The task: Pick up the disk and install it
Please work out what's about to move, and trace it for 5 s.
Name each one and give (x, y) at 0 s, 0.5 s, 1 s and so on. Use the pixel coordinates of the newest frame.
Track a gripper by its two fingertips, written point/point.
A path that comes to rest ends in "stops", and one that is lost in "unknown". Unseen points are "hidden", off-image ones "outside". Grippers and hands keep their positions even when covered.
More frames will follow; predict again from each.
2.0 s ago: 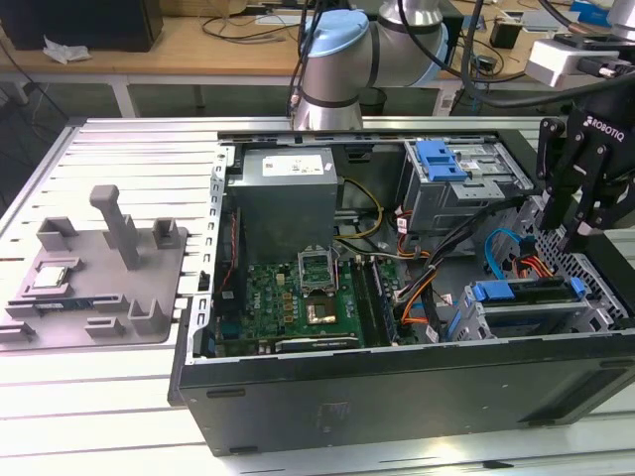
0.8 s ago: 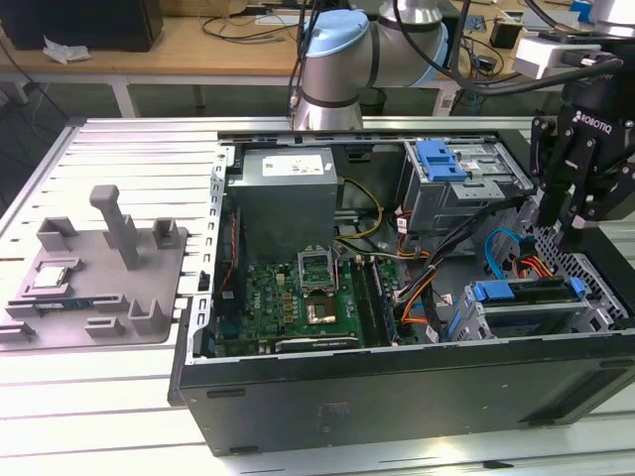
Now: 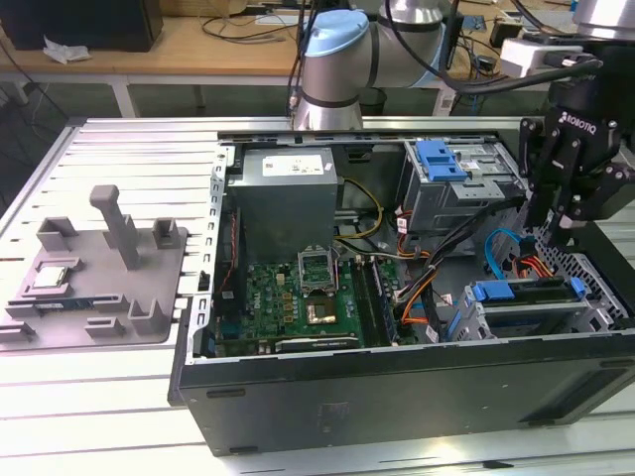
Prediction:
gripper: (533, 227)/(552, 245) (526, 229)/(545, 247) (522, 235)/(541, 253) (521, 237)/(540, 256) stops

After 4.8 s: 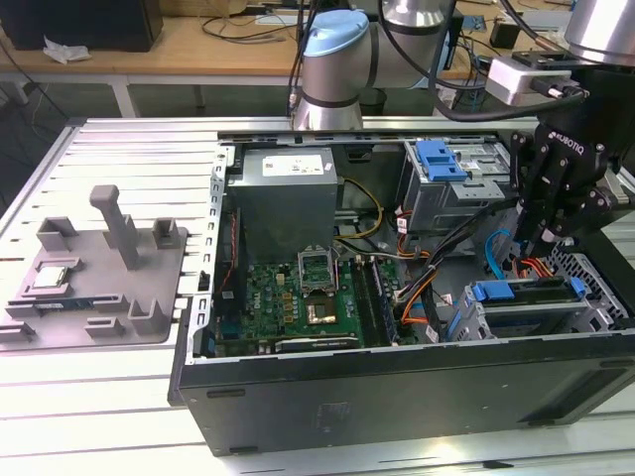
black connector of blue SATA cable: (527, 244) (527, 244) (526, 245) (524, 247) (524, 248) (524, 249) (525, 254) (527, 256) stops
gripper: (522, 240)/(535, 255) (522, 241)/(535, 255) (523, 243)/(532, 253) (526, 245)/(529, 249) (526, 246)/(530, 250) (526, 247)/(530, 251) (529, 251)/(532, 255) (533, 253)/(536, 257) (535, 255)/(539, 259) stops

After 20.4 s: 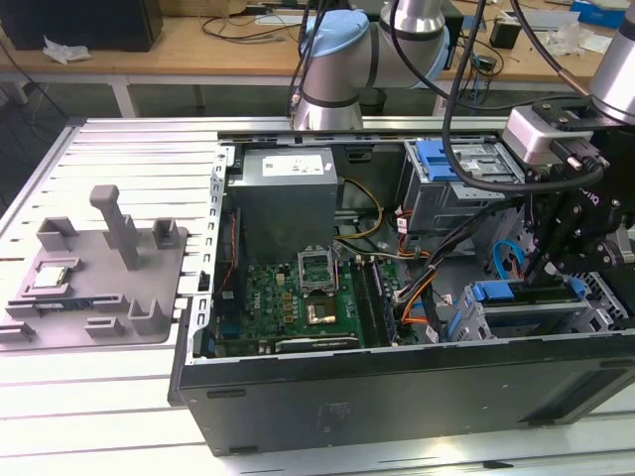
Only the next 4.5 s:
gripper: (533, 277)/(536, 281) (532, 277)/(535, 282) (532, 277)/(535, 282) (532, 277)/(535, 282) (532, 277)/(535, 282) (527, 270)/(540, 289) (531, 265)/(545, 285) (544, 252)/(559, 271) (553, 242)/(570, 262) (557, 239)/(573, 259)

